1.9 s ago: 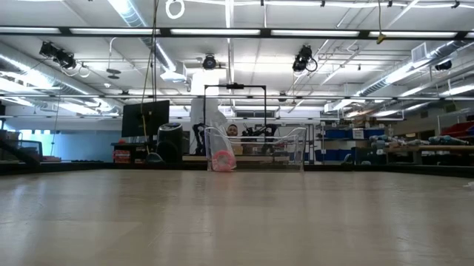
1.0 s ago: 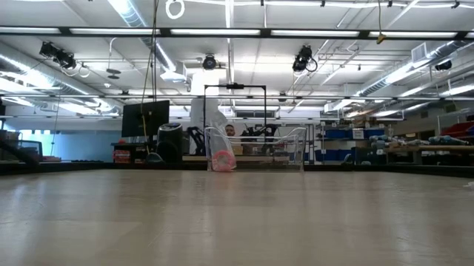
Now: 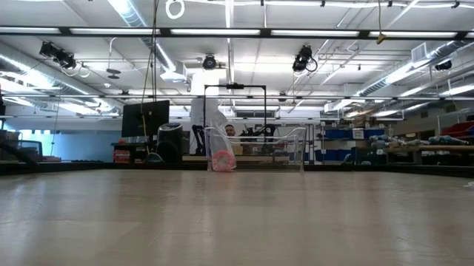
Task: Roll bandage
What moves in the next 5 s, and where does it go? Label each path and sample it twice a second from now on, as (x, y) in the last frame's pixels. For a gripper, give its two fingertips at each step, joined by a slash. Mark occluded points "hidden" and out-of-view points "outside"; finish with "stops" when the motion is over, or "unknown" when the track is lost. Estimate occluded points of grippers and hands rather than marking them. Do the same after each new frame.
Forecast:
blue bandage roll: hidden hidden hidden hidden hidden (137, 151) (135, 155) (132, 159) (134, 155) (144, 145) (152, 145)
robot's left gripper: outside outside outside (251, 28)/(251, 26) (176, 116)/(176, 115) (130, 158)/(129, 157) (149, 135)/(147, 131) (141, 151)/(140, 150) (136, 147)/(136, 147) (145, 142)/(143, 140) (153, 142)/(153, 141)
robot's right gripper: outside outside outside outside outside outside/(302, 1) outside outside outside outside outside

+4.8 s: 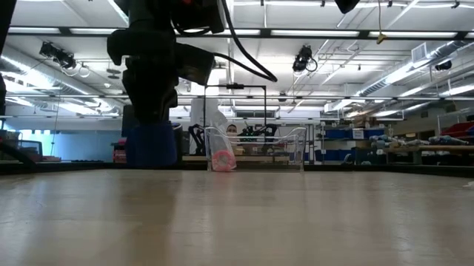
blue bandage roll: (151, 145) (153, 146) (154, 146) (166, 146) (188, 143) (192, 154) (195, 159) (191, 162) (190, 163) (190, 163) (194, 159)
robot's left gripper: (153, 142)/(152, 140) (155, 143)/(153, 141) (155, 143)/(155, 142) (159, 143)/(159, 142) (194, 137)/(194, 137) (190, 156)/(190, 156) (199, 152)/(199, 152) (197, 154)/(197, 153) (197, 153)/(197, 153) (198, 153)/(198, 152) (214, 139)/(214, 139)
robot's right gripper: outside outside outside (287, 13)/(286, 17) (228, 97)/(228, 97) (210, 119)/(210, 119) (207, 127)/(207, 127) (208, 144)/(208, 144) (209, 148)/(209, 148) (210, 149)/(210, 149) (218, 161)/(218, 161)

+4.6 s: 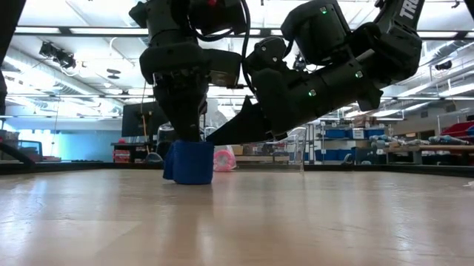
blue bandage roll: (190, 163) (195, 158) (201, 154) (207, 150) (208, 153) (199, 156) (178, 161) (169, 163) stops
robot's left gripper: (198, 151)/(198, 150) (217, 139)/(217, 138) (214, 139)/(214, 138) (214, 139)/(214, 138) (218, 140)/(218, 138) (228, 111)/(228, 109) (234, 80)/(234, 79) (238, 88)/(238, 88) (230, 107)/(230, 107) (243, 55)/(243, 54) (238, 65)/(238, 63)
robot's right gripper: (210, 149)/(210, 149) (216, 144)/(216, 144) (223, 129)/(225, 128) (216, 128)/(216, 128) (221, 149)/(221, 148) (225, 154)/(225, 153) (237, 89)/(235, 94) (358, 78)/(349, 84) outside outside outside

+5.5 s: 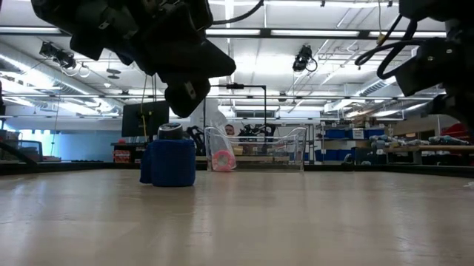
clear plastic bag: (471, 184) (471, 184) (432, 155) (372, 111) (338, 84) (318, 69) (311, 66) (308, 68) (311, 71) stops
robot's left gripper: (232, 68)/(231, 66) (231, 69)/(231, 67) (249, 57)/(249, 55) (266, 36)/(268, 22) (278, 22)/(286, 10) (284, 5)/outside (289, 2)/outside (289, 16)/(289, 16) (294, 6)/(294, 6) (293, 8)/(293, 8) (292, 10)/(292, 10)
robot's right gripper: outside outside outside (356, 70)/(356, 70) (311, 18)/(311, 18) (309, 14)/(309, 14) (306, 10)/(306, 10) (307, 5)/(307, 5) outside/(303, 3) (299, 1)/(299, 2) (302, 4)/(302, 4)

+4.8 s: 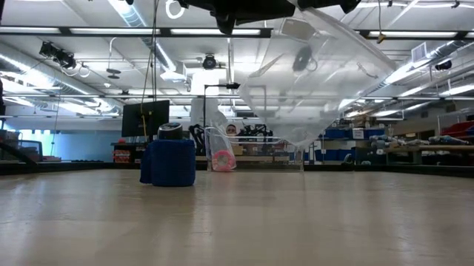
blue bandage roll: (169, 163) (169, 163) (169, 163) (169, 163) (169, 163) (169, 163) (169, 163) (169, 163) (169, 163) (169, 163) (159, 163)
clear plastic bag: (315, 75) (306, 73) (273, 49) (238, 17) (229, 8) (231, 12) (214, 20) (190, 62) (169, 70) (153, 74) (151, 75)
robot's left gripper: (292, 10)/(292, 10) (290, 10)/(290, 10) outside outside outside outside outside (200, 28)/(200, 28) (175, 19)/(175, 19) (169, 27)/(169, 27) (169, 27)/(169, 27)
robot's right gripper: (301, 4)/(301, 5) (303, 4)/(303, 5) outside outside outside outside outside (268, 7)/(270, 12) (252, 62)/(255, 74) (189, 114)/(200, 123) (165, 144)/(176, 146)

